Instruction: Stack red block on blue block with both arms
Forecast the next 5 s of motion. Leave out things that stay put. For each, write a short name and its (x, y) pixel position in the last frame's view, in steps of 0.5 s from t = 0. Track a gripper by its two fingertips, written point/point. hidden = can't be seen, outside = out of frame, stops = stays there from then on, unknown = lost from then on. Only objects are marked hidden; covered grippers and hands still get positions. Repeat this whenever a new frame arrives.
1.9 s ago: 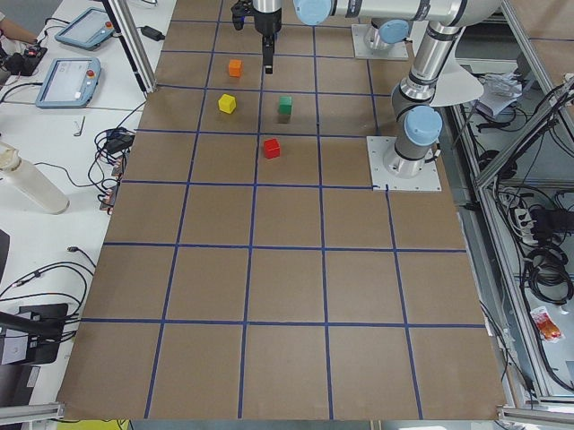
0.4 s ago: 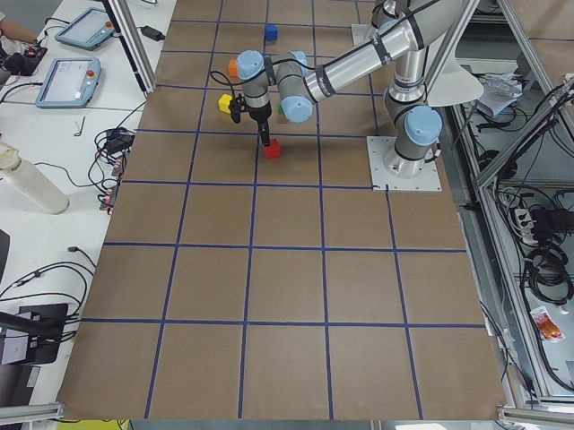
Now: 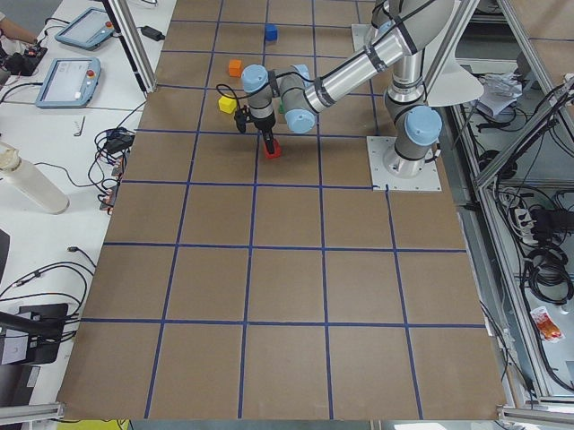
red block: (272, 149) (271, 149) (268, 130) (265, 109) (262, 88) (261, 86) stops
right gripper: (271, 153)/(271, 142) (270, 152)/(270, 145) (267, 133)/(268, 126) (264, 112)/(265, 106) (261, 91)/(262, 85) (254, 83)/(256, 75) (250, 77)/(252, 67) (257, 73)/(258, 63) (264, 69)/(265, 58) stops

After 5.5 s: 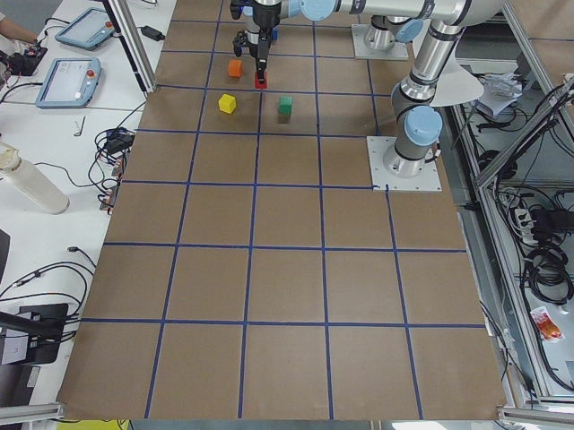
left gripper: (261, 83)/(261, 77) (264, 46)/(264, 40) (267, 27)/(267, 21) (269, 19)/(269, 14) (270, 19)/(270, 13) (270, 21)/(270, 16) stops

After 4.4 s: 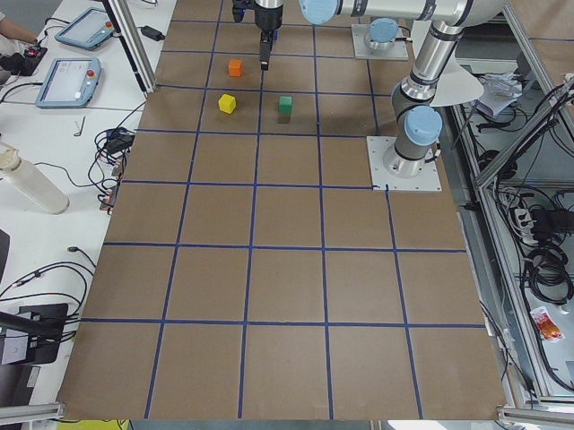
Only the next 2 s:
left gripper: (271, 24)/(271, 19) (271, 24)/(271, 16) (270, 13)/(270, 4) outside outside

